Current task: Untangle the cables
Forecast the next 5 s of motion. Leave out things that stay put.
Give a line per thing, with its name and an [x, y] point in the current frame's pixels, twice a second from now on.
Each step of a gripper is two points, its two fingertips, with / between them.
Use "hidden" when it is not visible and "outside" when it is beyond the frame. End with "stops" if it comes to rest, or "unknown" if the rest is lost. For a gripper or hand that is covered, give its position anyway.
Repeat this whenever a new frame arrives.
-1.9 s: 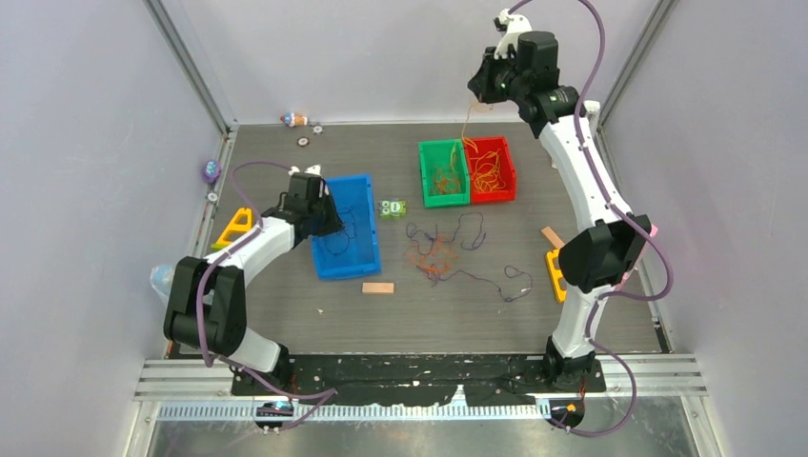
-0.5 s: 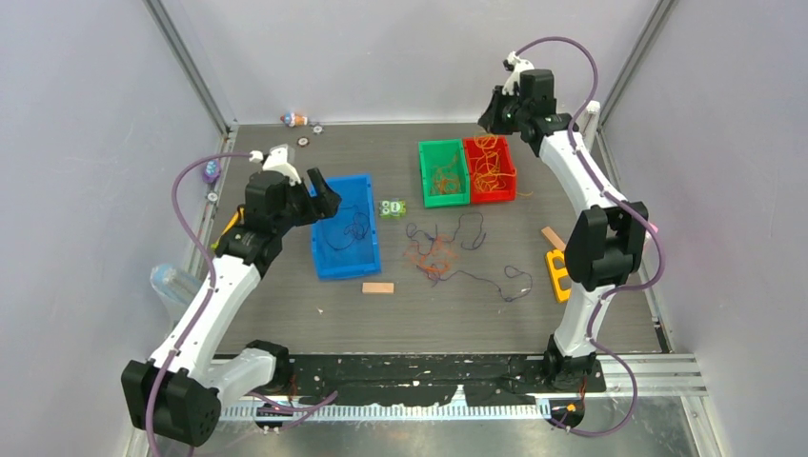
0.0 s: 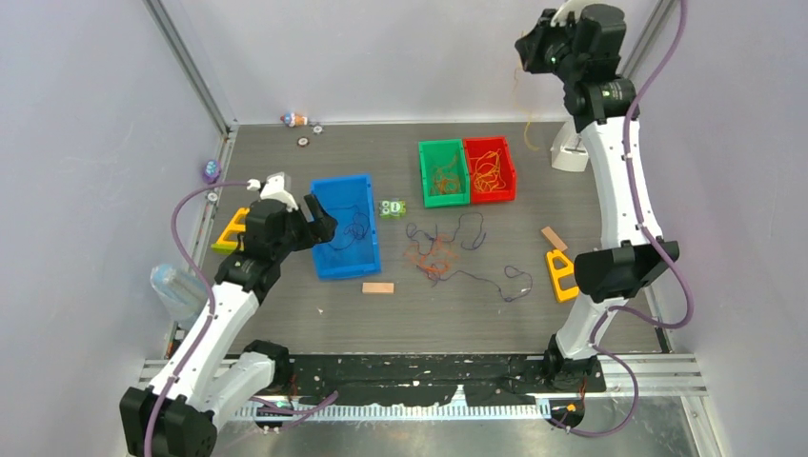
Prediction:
blue bin: [345, 227] [345, 227] [345, 227] [345, 227] [345, 225] [345, 217] [345, 210] stops
yellow cable: [524, 104] [506, 121] [493, 143] [489, 165] stops
dark purple cable: [347, 228] [347, 228] [347, 228] [347, 228] [347, 226] [347, 219] [346, 213] stops
robot's left gripper: [306, 227]/[335, 220] [301, 228]/[330, 221] [300, 229]/[330, 221] [300, 228]/[330, 221] [298, 231]/[330, 222] [307, 236]/[326, 231] [315, 219]/[318, 218] [294, 213]/[329, 203] [306, 254]/[338, 250] [314, 275]/[344, 274] [314, 273]/[343, 272]
robot's right gripper: [516, 44]/[517, 44] [513, 28]/[514, 28] [486, 87]/[487, 87] [482, 146]/[483, 146] [484, 177]/[486, 178] [472, 152]/[504, 154] [469, 209]/[504, 207] [480, 245]/[515, 248] [508, 273]/[543, 286] [515, 292]/[547, 313] [514, 285]/[541, 302]

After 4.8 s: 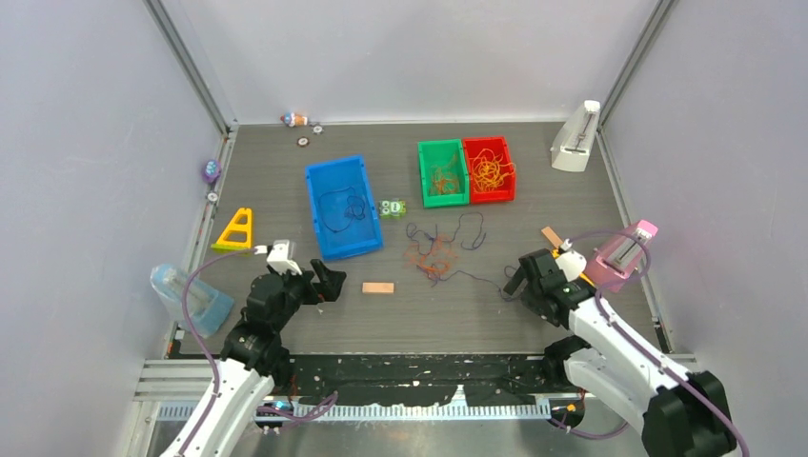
orange cable: [432, 256] [432, 256] [431, 256] [433, 256] [435, 255] [437, 278] [430, 300] [428, 298] [428, 295] [440, 280] [480, 268]
dark purple cable: [480, 258] [472, 256] [456, 245] [456, 242] [457, 240] [456, 245] [450, 254] [449, 254] [448, 254] [449, 255] [463, 258]
dark purple cable: [429, 245] [429, 245] [429, 245] [432, 244] [434, 244] [436, 252] [424, 248] [417, 247] [413, 246] [384, 248] [347, 226]
robot's left gripper: [314, 274]/[344, 273] [315, 272]/[343, 272] [334, 277]/[362, 284] [378, 259]/[407, 279] [435, 259]/[456, 287] [457, 260]/[457, 261] [423, 249]/[424, 250] [412, 249]/[413, 250] [414, 243]/[414, 244] [404, 227]/[405, 227] [323, 180]/[323, 180]
robot's right gripper: [513, 291]/[544, 312] [508, 283]/[509, 284] [476, 247]/[477, 247] [474, 246]/[474, 246] [474, 232]/[475, 232] [464, 234]/[479, 231] [468, 257]/[493, 252] [462, 273]/[483, 264] [431, 292]/[448, 273] [425, 273]/[426, 272] [500, 271]/[501, 272]

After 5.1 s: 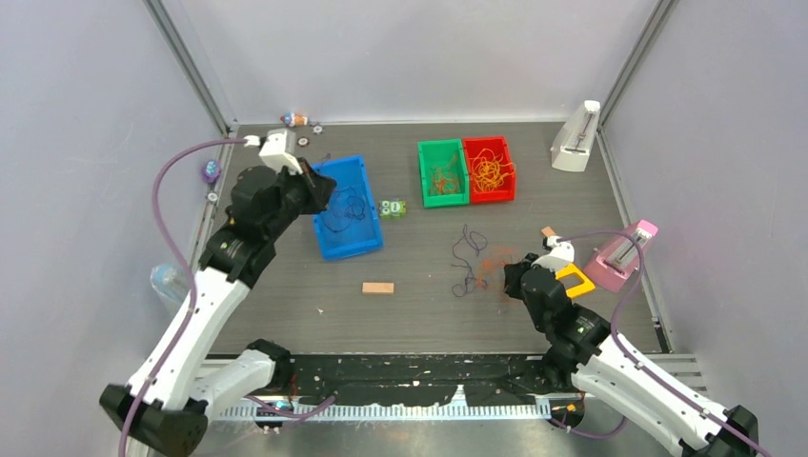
orange cable: [497, 269] [499, 268] [481, 253] [473, 212] [469, 184] [488, 174] [547, 162] [608, 166] [507, 164] [457, 173] [444, 180]
dark purple cable: [470, 260] [471, 261] [468, 260] [461, 247] [452, 244] [444, 250] [430, 244] [392, 253] [379, 246] [358, 224] [348, 211]
robot's left gripper: [333, 180]/[334, 180] [346, 188]/[347, 188] [337, 193]/[356, 189] [371, 203]/[396, 212] [410, 240]/[427, 265] [445, 254]/[456, 280] [439, 243]/[440, 243] [374, 240]/[375, 241] [368, 215]/[369, 215] [347, 194]/[348, 194] [336, 171]/[337, 171]
robot's right gripper: [506, 268]/[508, 269] [509, 266]/[510, 266] [494, 249]/[496, 249] [480, 206]/[481, 206] [475, 183]/[476, 183] [483, 160]/[484, 160] [533, 144]/[534, 144] [661, 157]/[663, 158] [517, 160]/[519, 160] [456, 148]/[457, 147] [441, 159]/[442, 159]

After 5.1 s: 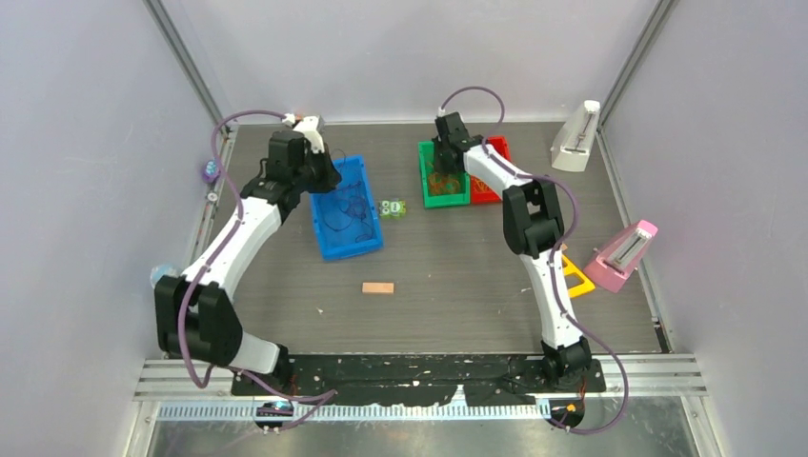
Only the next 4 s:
robot's left gripper: [340, 176]/[341, 176] [339, 191]/[340, 191] [328, 201]/[345, 201] [303, 194]/[340, 194] [279, 236]/[317, 234] [258, 243]/[297, 238] [263, 239]/[302, 237] [267, 225]/[304, 225] [267, 219]/[305, 219]
robot's right gripper: [437, 171]/[439, 171] [431, 161]/[452, 161] [439, 154]/[472, 152] [471, 171]/[507, 167] [516, 215]/[554, 216] [521, 235]/[559, 236] [525, 222]/[562, 225] [528, 214]/[564, 218] [528, 214]/[565, 218]

